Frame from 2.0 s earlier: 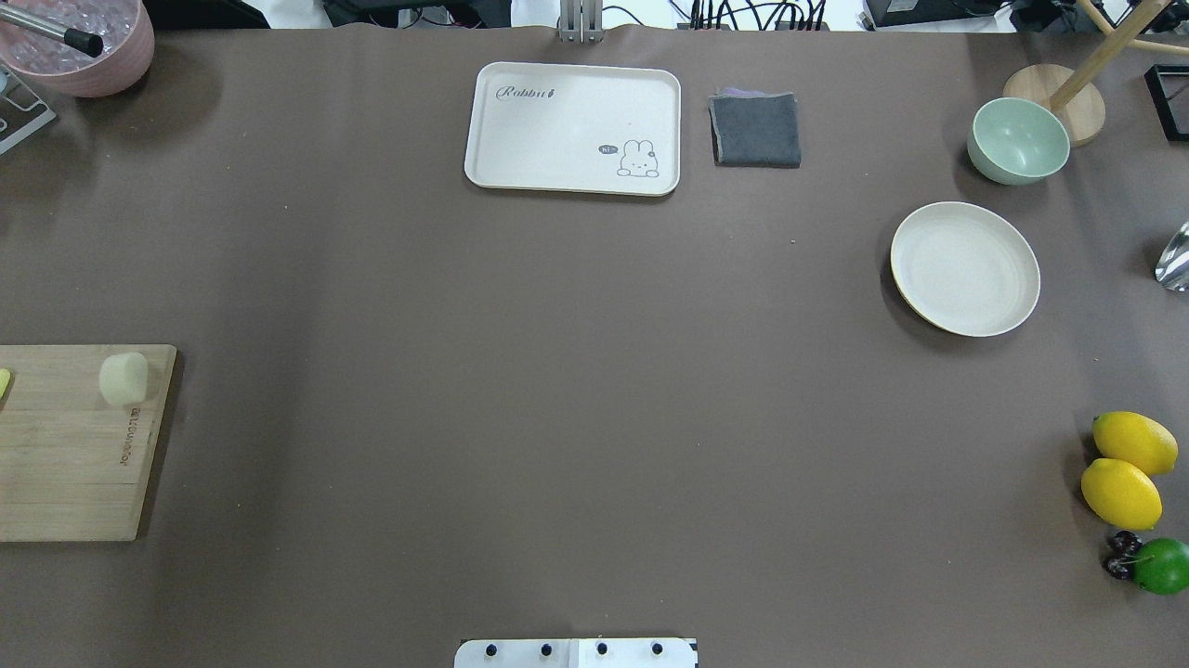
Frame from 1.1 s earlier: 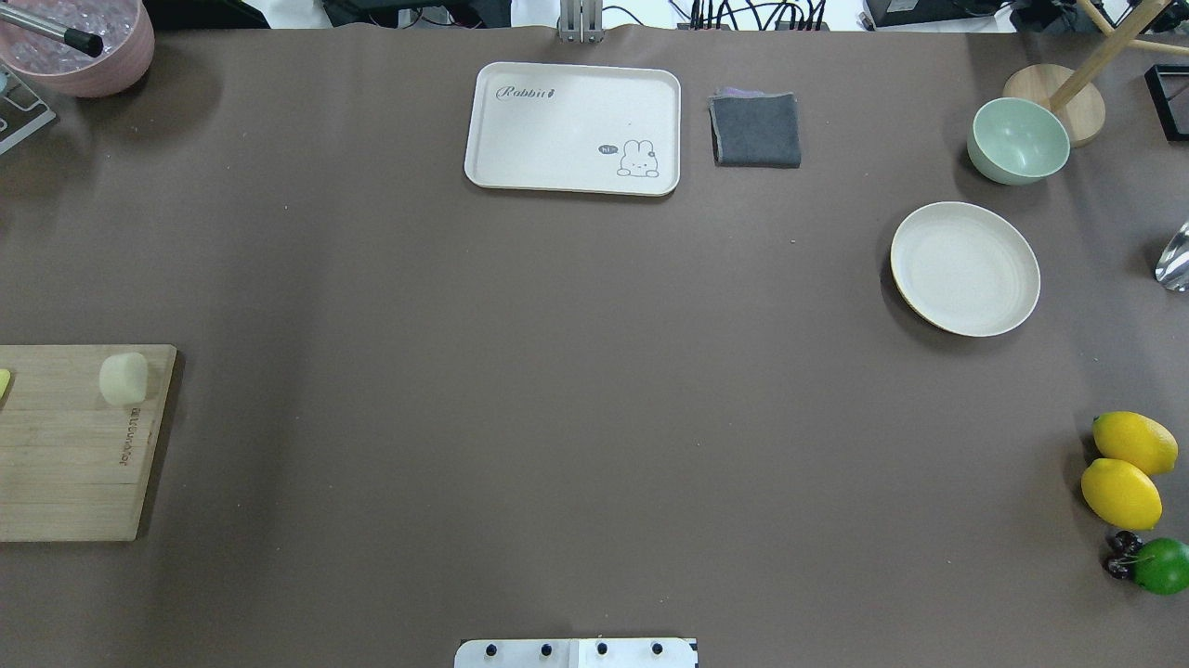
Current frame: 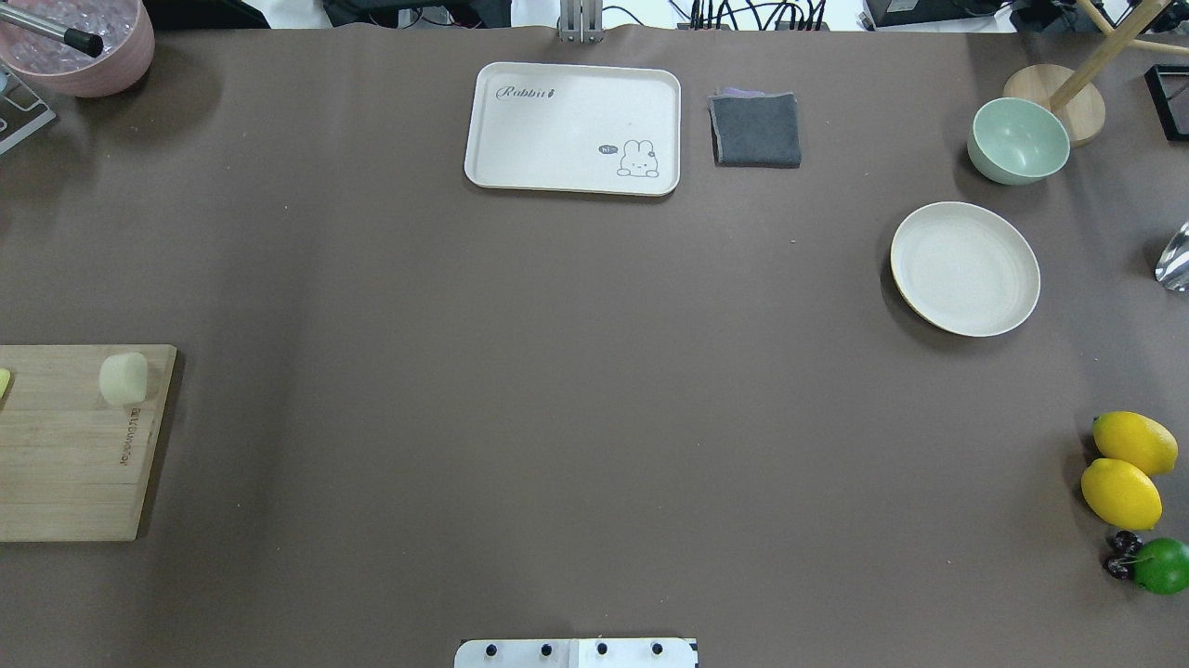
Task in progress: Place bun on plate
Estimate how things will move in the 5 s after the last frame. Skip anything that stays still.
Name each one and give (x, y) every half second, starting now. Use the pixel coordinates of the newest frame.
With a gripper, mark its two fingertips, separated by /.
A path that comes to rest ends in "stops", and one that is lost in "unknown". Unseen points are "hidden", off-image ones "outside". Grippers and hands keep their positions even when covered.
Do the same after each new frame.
robot's right gripper: outside outside outside outside outside outside outside (1136, 186)/outside (1035, 216)/(1095, 214) (1046, 254)/(1107, 256) (1020, 267)/(1081, 273)

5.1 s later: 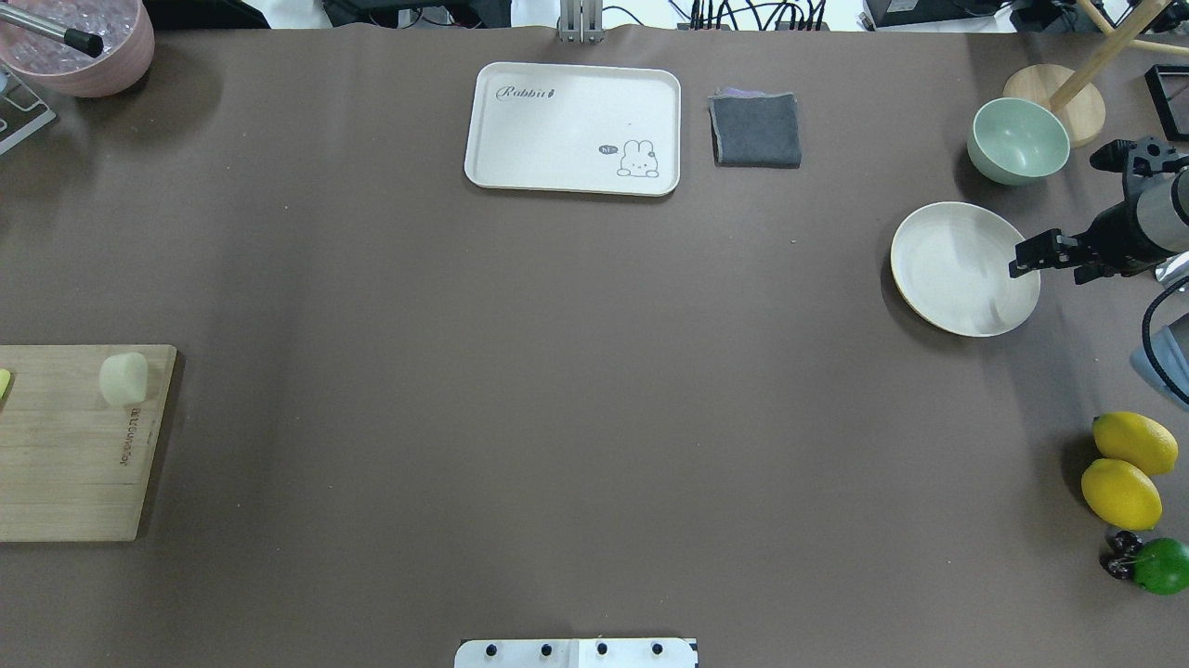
round white plate: (964, 269) (964, 269) (957, 267) (891, 251) (825, 235) (748, 229) (631, 291) (592, 344) (574, 371) (571, 378) (568, 384)
robot's left gripper: outside outside outside outside outside outside outside outside/(47, 225) outside/(59, 234) (24, 274)/(91, 265) (62, 334)/(133, 328)
robot's right gripper: (1014, 271)/(1075, 276) (1002, 282)/(1060, 286) (1015, 287)/(1037, 288) (1011, 273)/(1015, 273) (966, 233)/(969, 233) (812, 239)/(815, 240) (711, 295)/(714, 296) (662, 360)/(665, 360) (643, 380)/(648, 381) (623, 339)/(677, 352) (649, 279)/(716, 301)

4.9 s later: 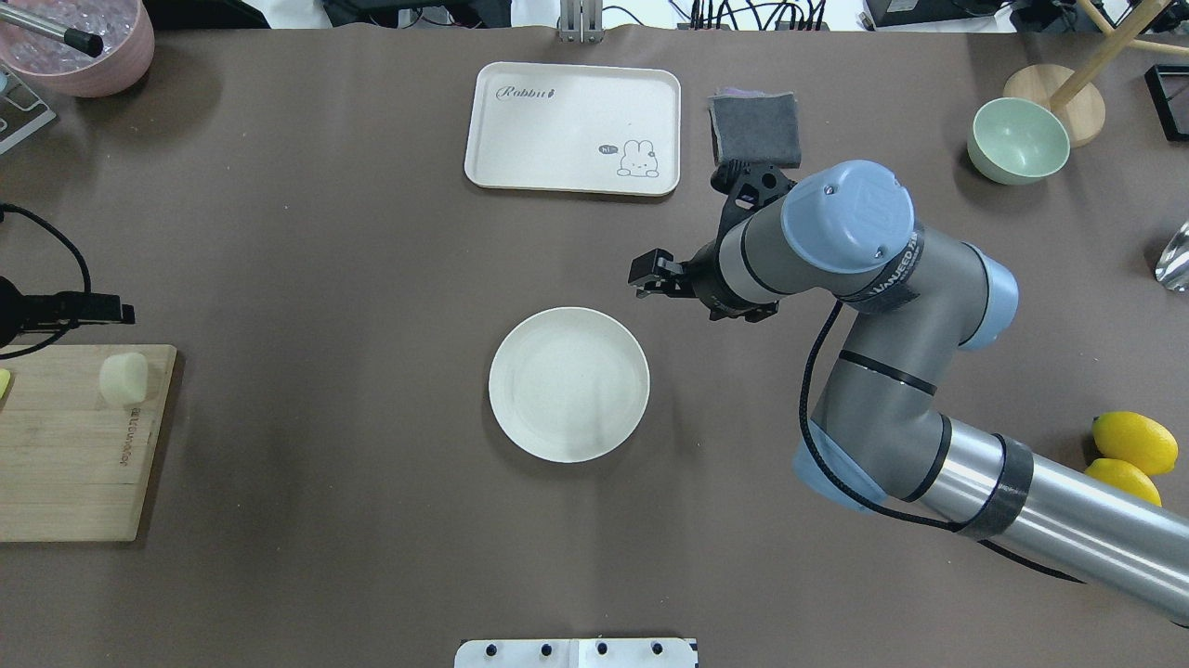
pale steamed bun: (124, 379) (124, 379) (124, 378) (124, 377) (123, 367) (145, 310) (274, 263) (420, 285) (540, 351) (591, 387) (592, 395)
robot's left gripper: (57, 320)/(126, 313) (67, 356)/(140, 352) (75, 370)/(144, 368) (100, 377)/(135, 376) (107, 368)/(120, 368) (120, 314)/(133, 313) (249, 234)/(263, 233) (433, 286)/(448, 284) (533, 357)/(547, 356) (570, 390)/(587, 388) (562, 398)/(597, 395)
robot's right gripper: (642, 292)/(708, 312) (657, 264)/(724, 287) (659, 260)/(726, 283) (660, 256)/(726, 280) (671, 243)/(738, 268) (749, 200)/(822, 226) (915, 209)/(993, 217) (1096, 225)/(1175, 223) outside outside outside

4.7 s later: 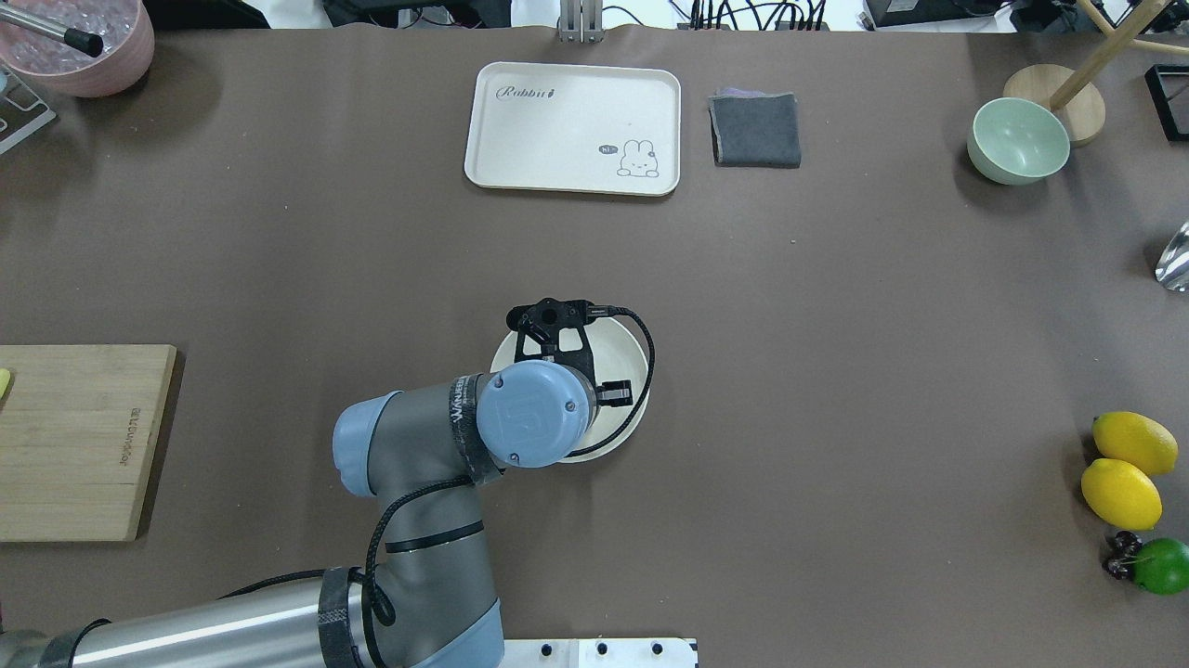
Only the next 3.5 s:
robot's left gripper: (569, 396)/(589, 394) (546, 379)/(605, 376) (361, 221)/(437, 229) outside/(59, 129) outside outside outside outside

